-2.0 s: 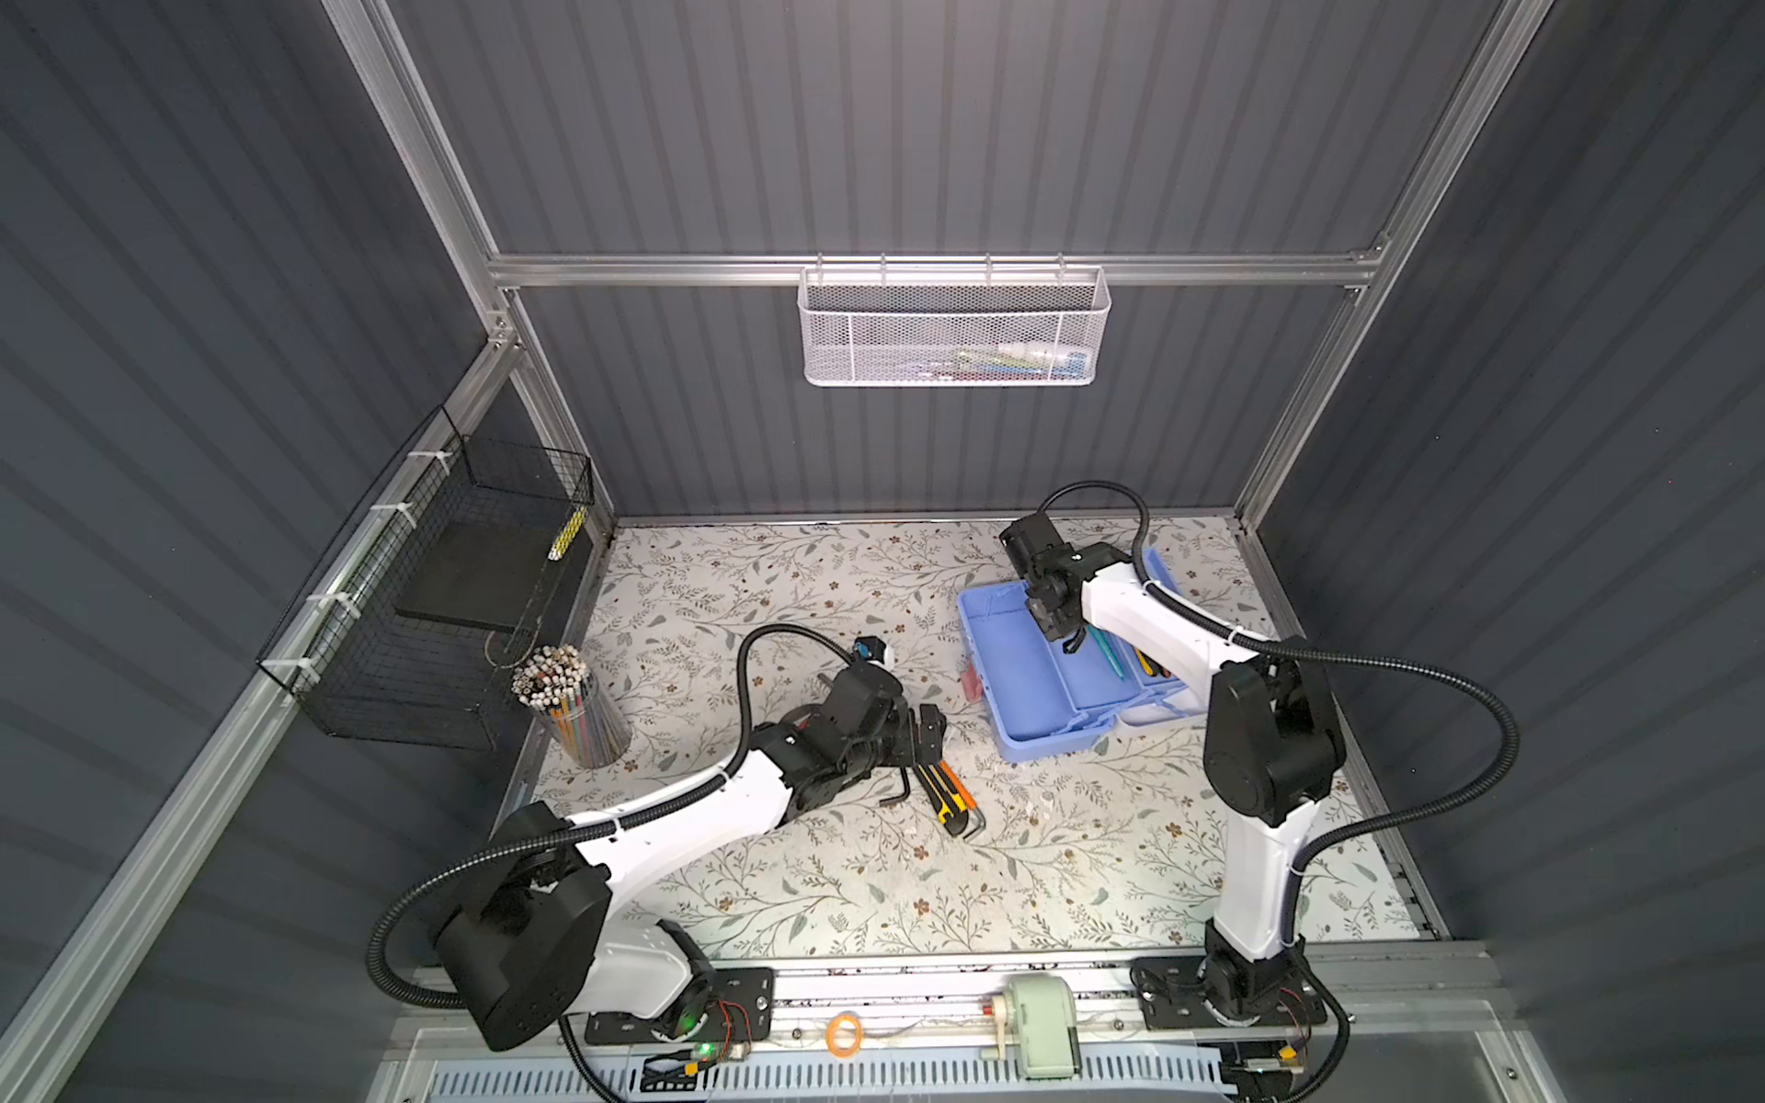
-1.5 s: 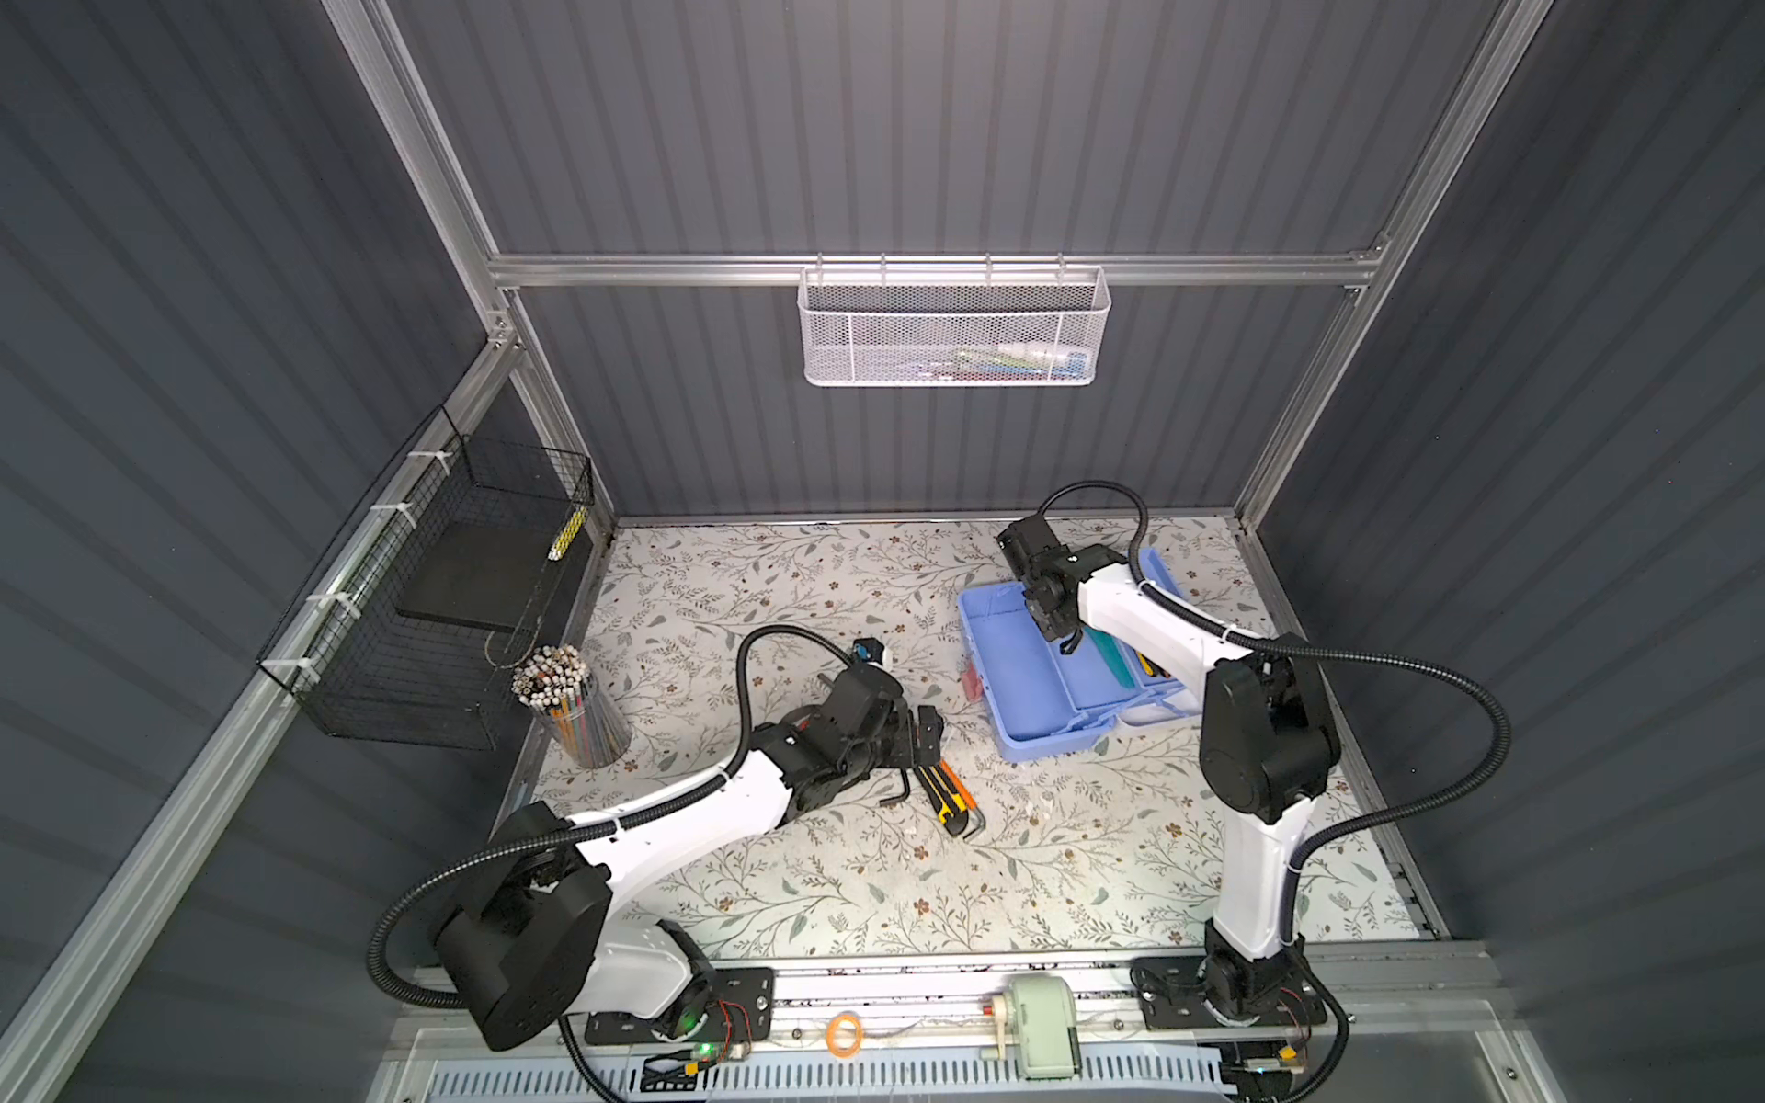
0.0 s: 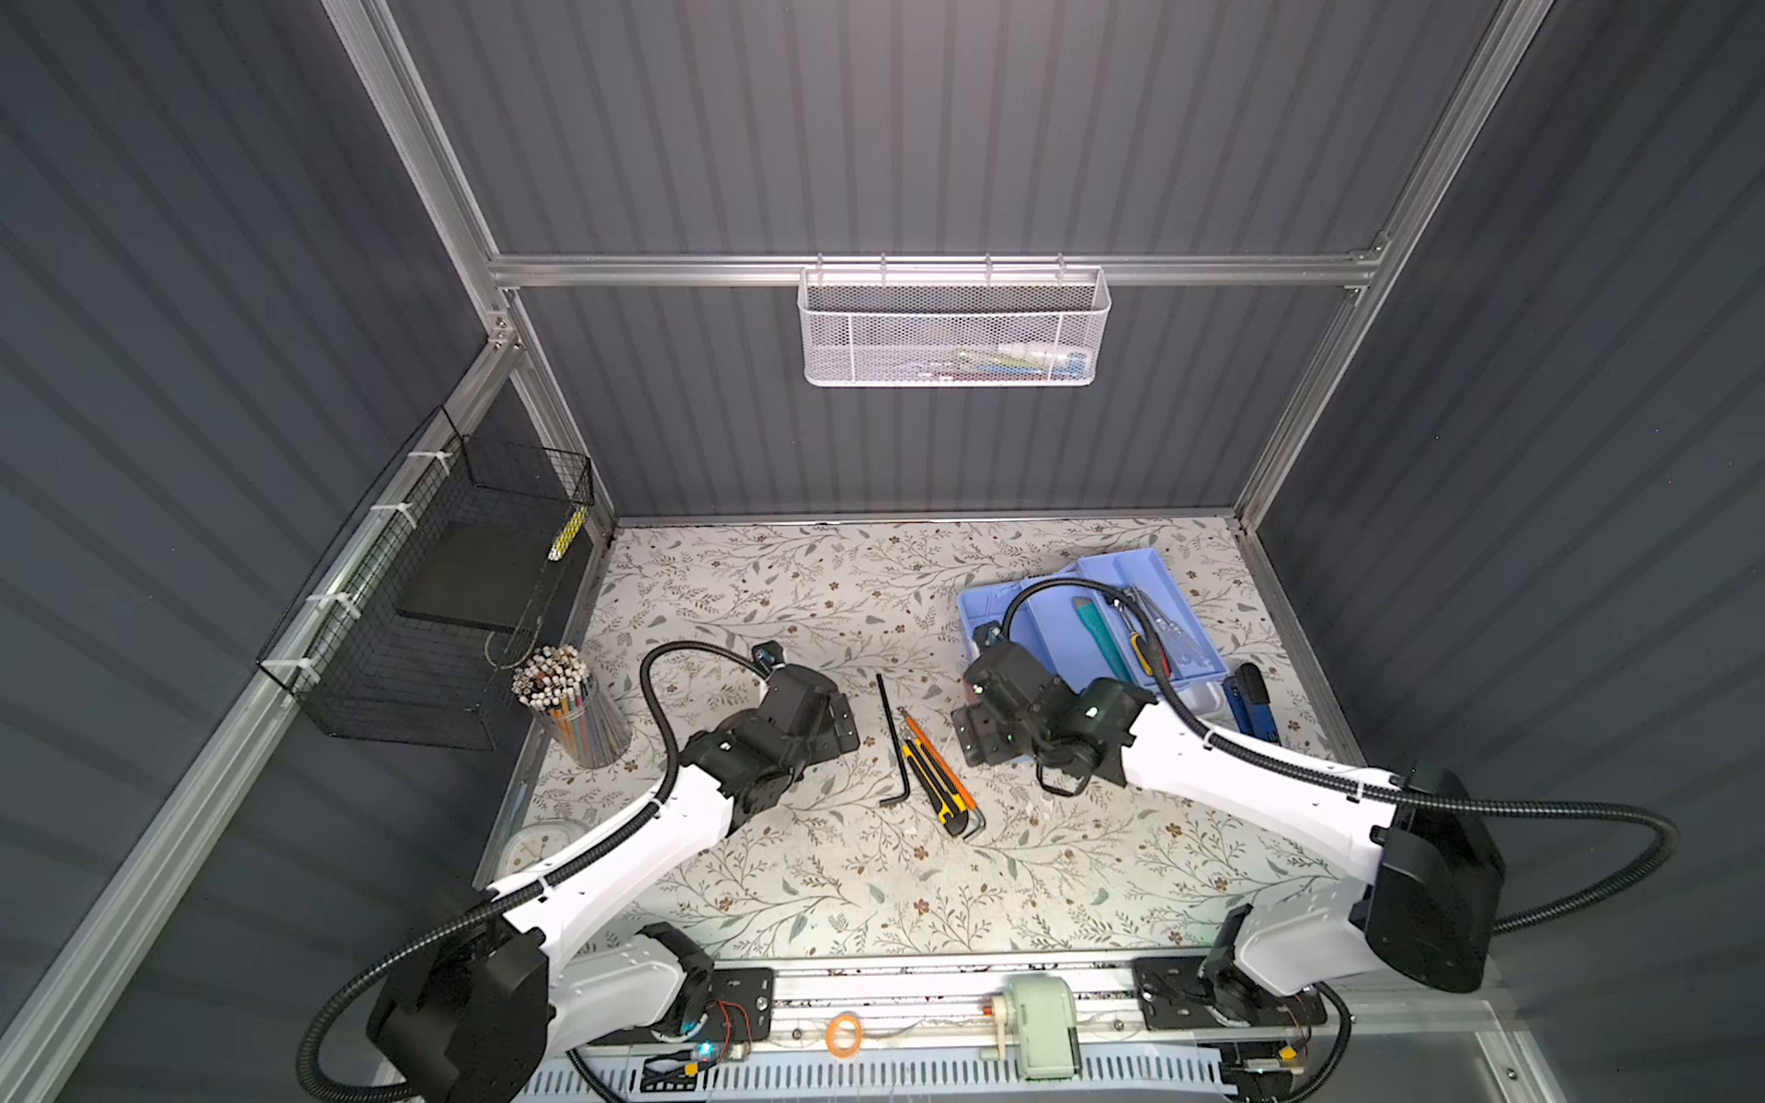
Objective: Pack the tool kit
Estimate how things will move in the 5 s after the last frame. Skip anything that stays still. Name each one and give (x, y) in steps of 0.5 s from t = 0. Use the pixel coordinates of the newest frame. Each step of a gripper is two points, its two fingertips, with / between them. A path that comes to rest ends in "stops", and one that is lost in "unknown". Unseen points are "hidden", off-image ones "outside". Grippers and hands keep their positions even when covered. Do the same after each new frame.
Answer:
yellow and black utility knife: (935, 786) hidden hidden hidden (924, 783) (924, 758) (1013, 682) (1070, 638) stops
robot's left gripper: (774, 729)/(841, 711) (697, 758)/(762, 724) (674, 783)/(737, 742) (676, 787)/(739, 746) (675, 792)/(738, 751) (675, 793)/(738, 751) (675, 794)/(738, 753) (675, 794)/(738, 753) (677, 799)/(740, 759) stops
robot's right gripper: (963, 723)/(1023, 700) (919, 802)/(960, 779) (916, 823)/(955, 801) (909, 820)/(946, 799) (917, 805)/(940, 793) (924, 782)/(947, 771) (1022, 679)/(1047, 672) (1078, 671)/(1103, 663) (1073, 660)/(1099, 652) (1064, 651)/(1103, 640) (1065, 634)/(1110, 624)

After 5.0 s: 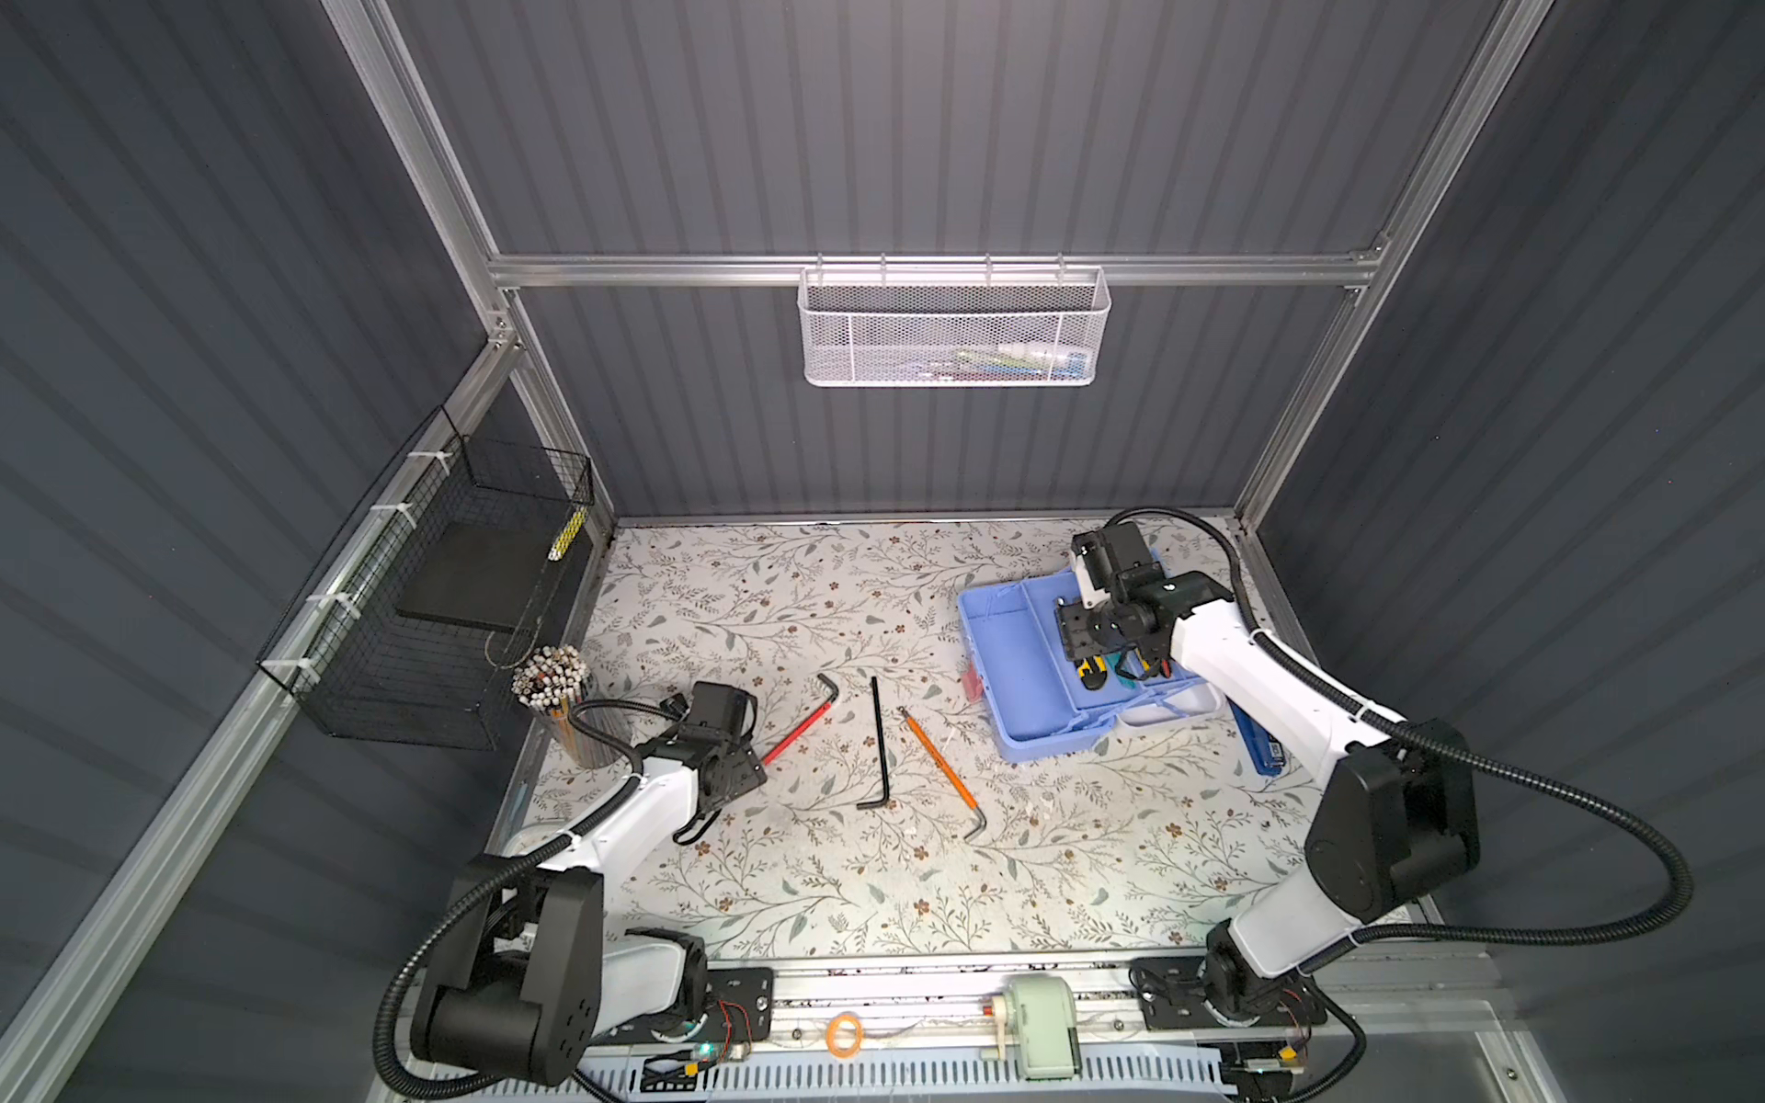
robot's left gripper: (688, 797)/(740, 769) (699, 784)/(743, 762) (721, 772)/(754, 758) (733, 769)/(761, 756) (739, 758)/(757, 750) (745, 750)/(756, 745) (740, 753)/(762, 742) (744, 749)/(757, 743) (751, 739)/(764, 733) (811, 697)/(824, 693) (892, 689)/(904, 687)
robot's right gripper: (1065, 634)/(1110, 624) (1066, 635)/(1111, 626) (1068, 635)/(1113, 626) (1069, 640)/(1114, 631) (1072, 641)/(1118, 632) (1075, 640)/(1121, 632) (1075, 640)/(1122, 633) (1077, 642)/(1123, 635) (1064, 637)/(1108, 632) (1010, 636)/(1047, 635) (955, 644)/(983, 648)

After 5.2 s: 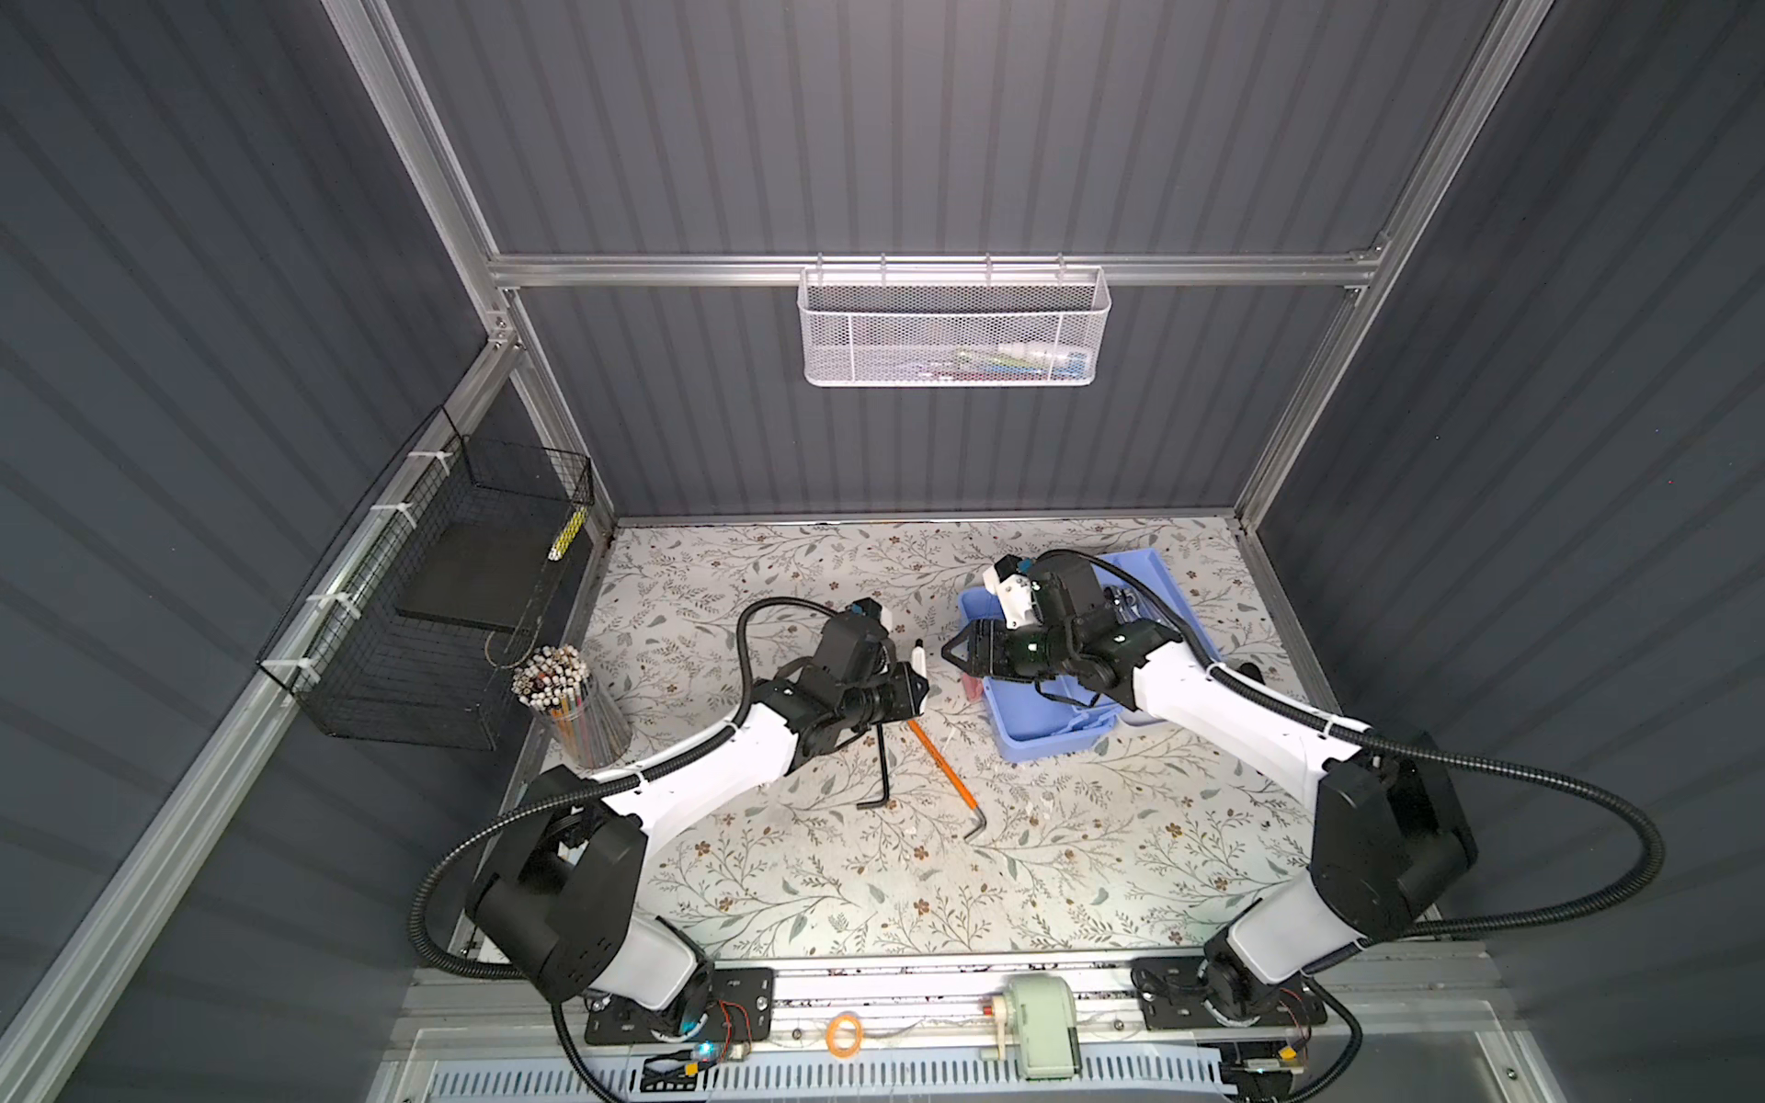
slim white tool: (918, 673) (937, 670) (962, 666) (1016, 659) (1069, 653) (1088, 647) (1089, 642) (1089, 642) (1089, 642) hidden hidden
robot's left gripper: (912, 685)/(924, 683) (940, 679)/(952, 678) (951, 675)/(963, 675) (937, 679)/(978, 675) (865, 687)/(929, 678) (841, 706)/(906, 697) (831, 716)/(896, 707) (827, 718)/(893, 708) (826, 721)/(891, 712) (821, 731)/(887, 721) (804, 736)/(869, 722)
robot's right gripper: (943, 652)/(969, 656) (934, 655)/(954, 659) (940, 651)/(949, 654) (953, 648)/(957, 649) (1060, 641)/(1066, 641) (1067, 645)/(1073, 644) (1062, 642)/(1071, 640) (1050, 645)/(1074, 638) (1048, 637)/(1078, 631) (1046, 643)/(1090, 635) (1003, 664)/(1039, 655)

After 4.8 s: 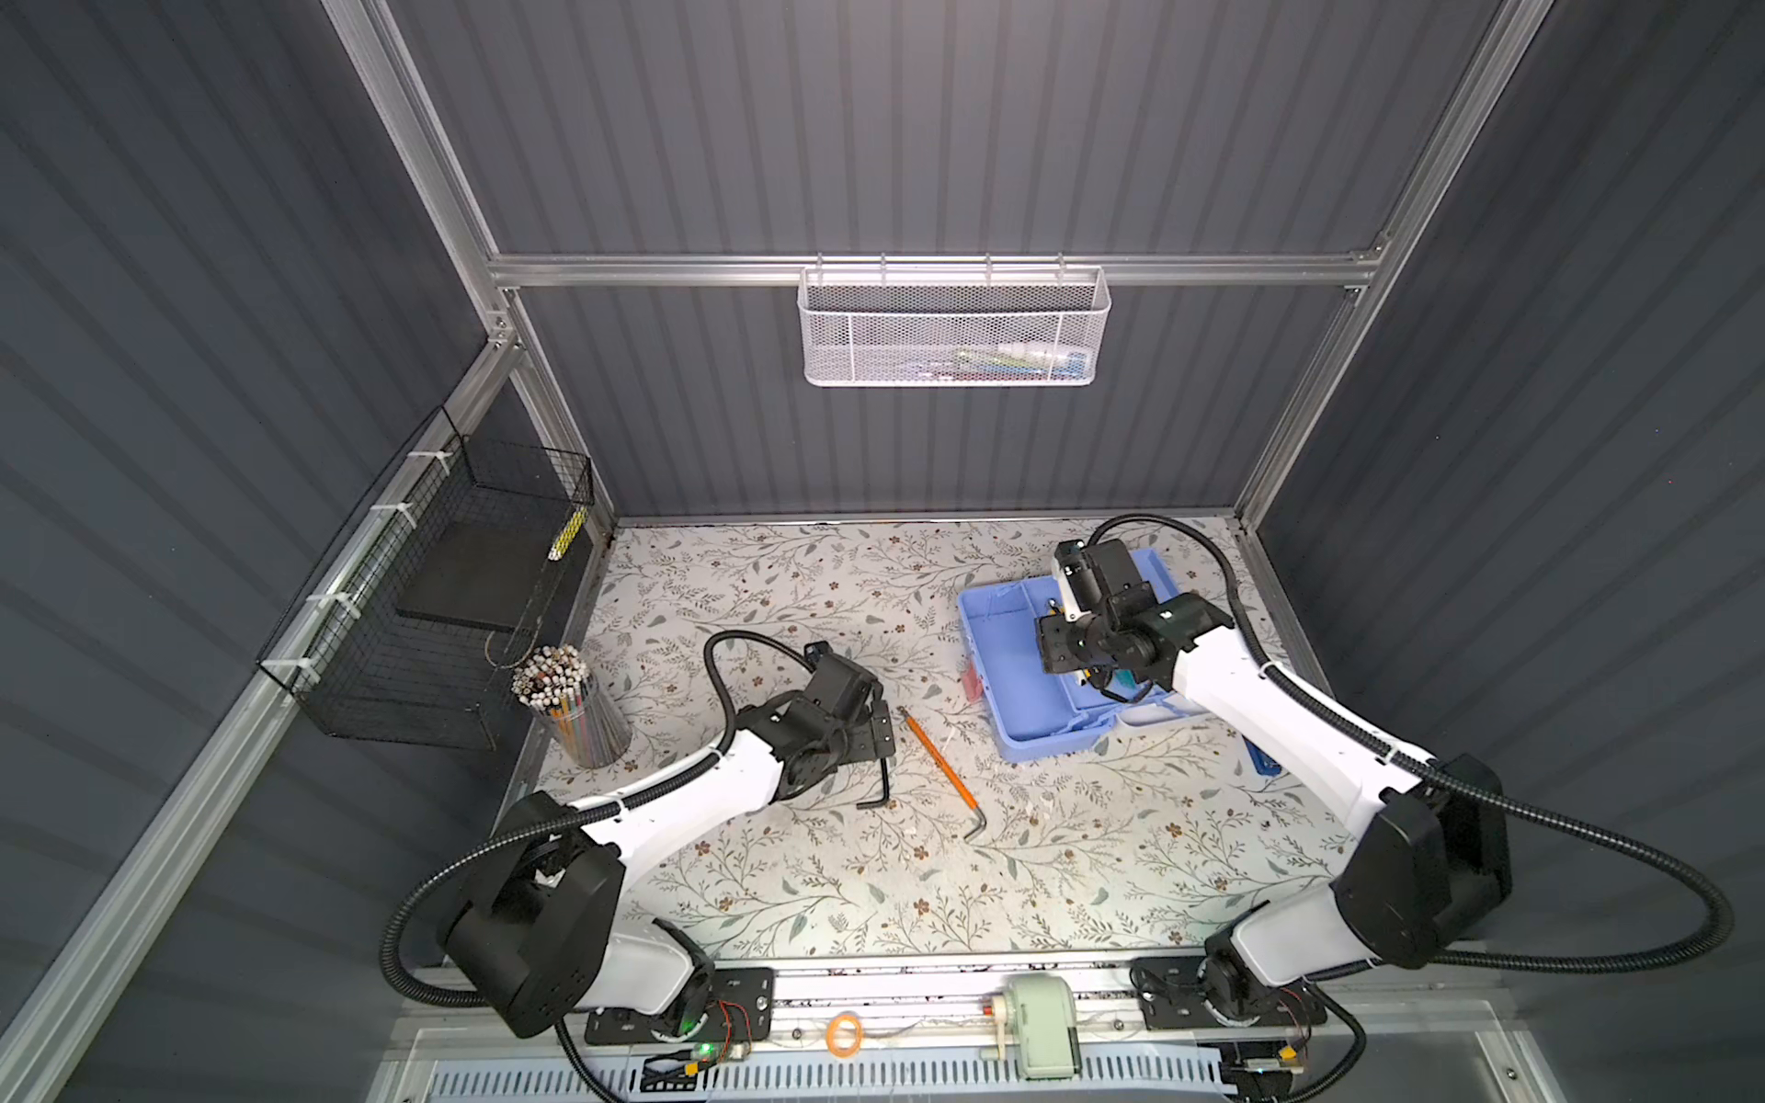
orange hex key: (943, 769) (943, 769) (943, 769) (946, 754) (949, 734) (952, 714) (1018, 653) (1022, 649) (1015, 656) (1008, 665) (1005, 676)
robot's left gripper: (815, 735)/(881, 723) (778, 744)/(843, 725) (756, 752)/(822, 730) (753, 755)/(818, 732) (752, 754)/(818, 733) (755, 756)/(820, 734) stops
robot's right gripper: (1037, 642)/(1080, 634) (952, 720)/(982, 708) (943, 775)/(961, 766) (949, 781)/(956, 778) (952, 780)/(956, 777) (955, 725)/(960, 723) (1018, 665)/(1023, 664) (1026, 660)/(1031, 659) (1014, 661)/(1019, 660) (1009, 674)/(1014, 673) (1003, 685)/(1014, 682)

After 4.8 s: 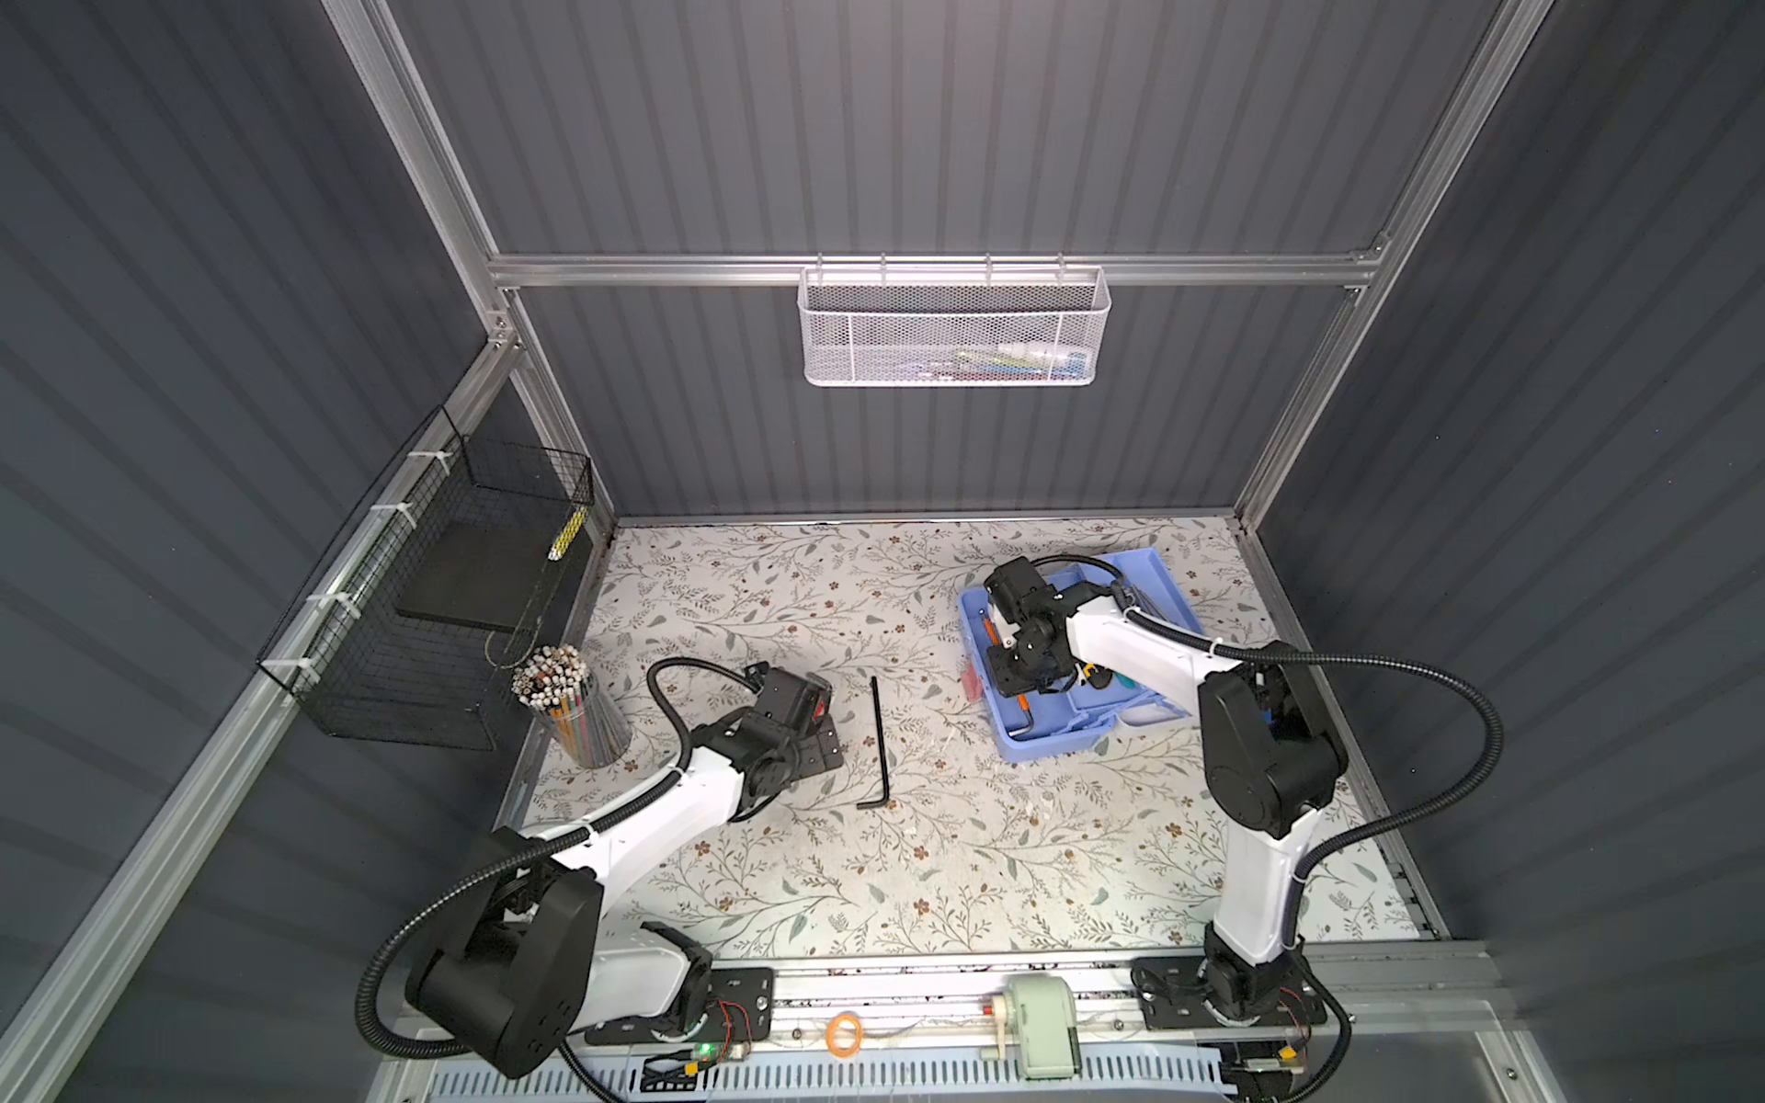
black hex key: (880, 745) (880, 745) (880, 745) (880, 745) (879, 745) (883, 737) (910, 702) (942, 695) (955, 693) (975, 687) (1017, 649)
robot's left gripper: (760, 760)/(825, 741) (768, 755)/(829, 741) (808, 749)/(851, 741) (869, 749)/(897, 748) (875, 751)/(883, 752) (875, 754)/(877, 754) (907, 710)/(910, 710) (947, 706)/(949, 707) (961, 700)/(963, 701) (887, 692)/(949, 695) (751, 727)/(820, 714)
robot's right gripper: (1007, 682)/(1014, 681) (999, 684)/(1018, 680) (994, 663)/(1028, 656) (1005, 658)/(1052, 651) (1016, 659)/(1070, 651) (1026, 659)/(1087, 652) (986, 663)/(1023, 665) (949, 658)/(970, 663) (944, 661)/(948, 662) (962, 661)/(965, 662) (1002, 611)/(1005, 611)

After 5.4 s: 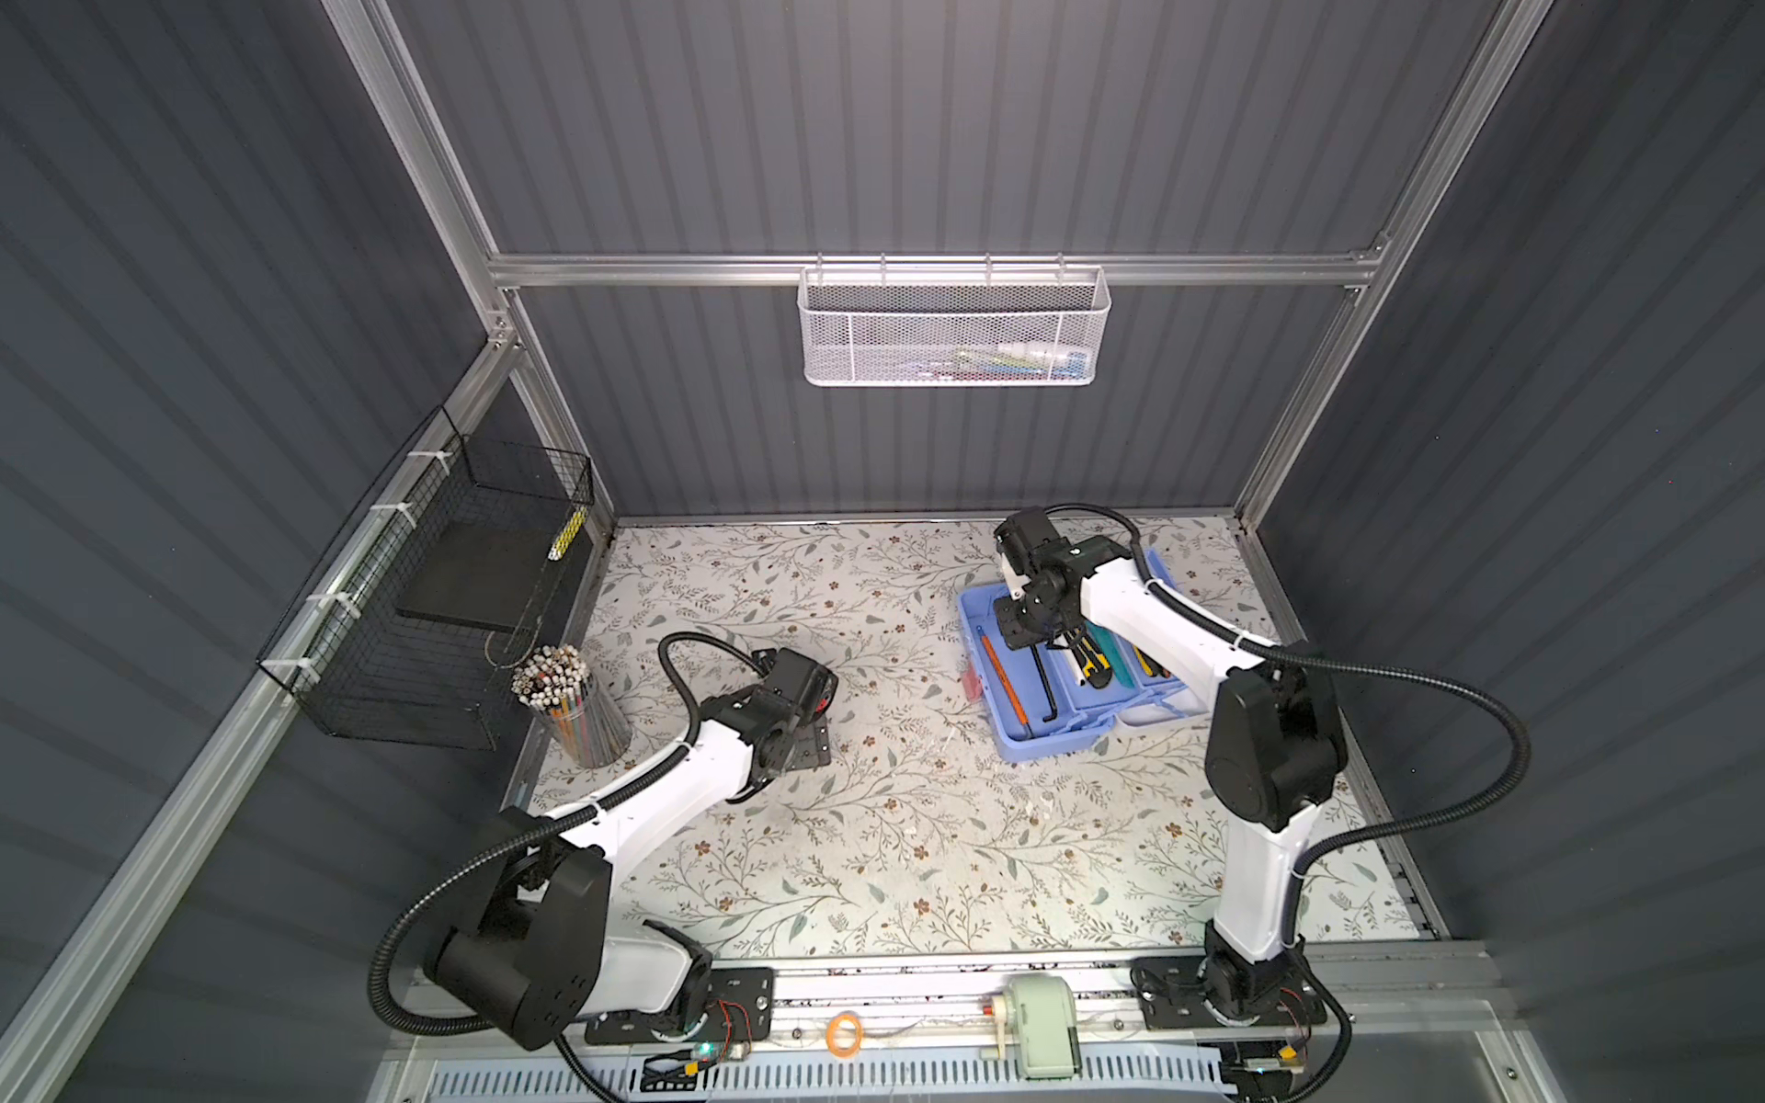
red hex key: (800, 725) (800, 725) (800, 725) (800, 725) (800, 725) (800, 725) (802, 730) (819, 733) (870, 719) (897, 704) (921, 689)
robot's left gripper: (746, 748)/(807, 740) (756, 752)/(810, 745) (764, 754)/(812, 748) (767, 757)/(813, 751) (764, 756)/(811, 750) (763, 755)/(801, 751) (785, 747)/(807, 745) (817, 743)/(822, 742) (865, 734)/(870, 734) (892, 710)/(896, 710) (921, 698)/(926, 698)
robot's right gripper: (1017, 631)/(1020, 630) (1009, 638)/(1012, 636) (1008, 650)/(1011, 649) (1001, 656)/(1011, 651) (993, 658)/(1014, 649) (988, 639)/(1017, 629) (994, 645)/(1024, 635) (979, 651)/(1012, 645) (948, 658)/(978, 658) (926, 653)/(951, 657) (912, 653)/(935, 657)

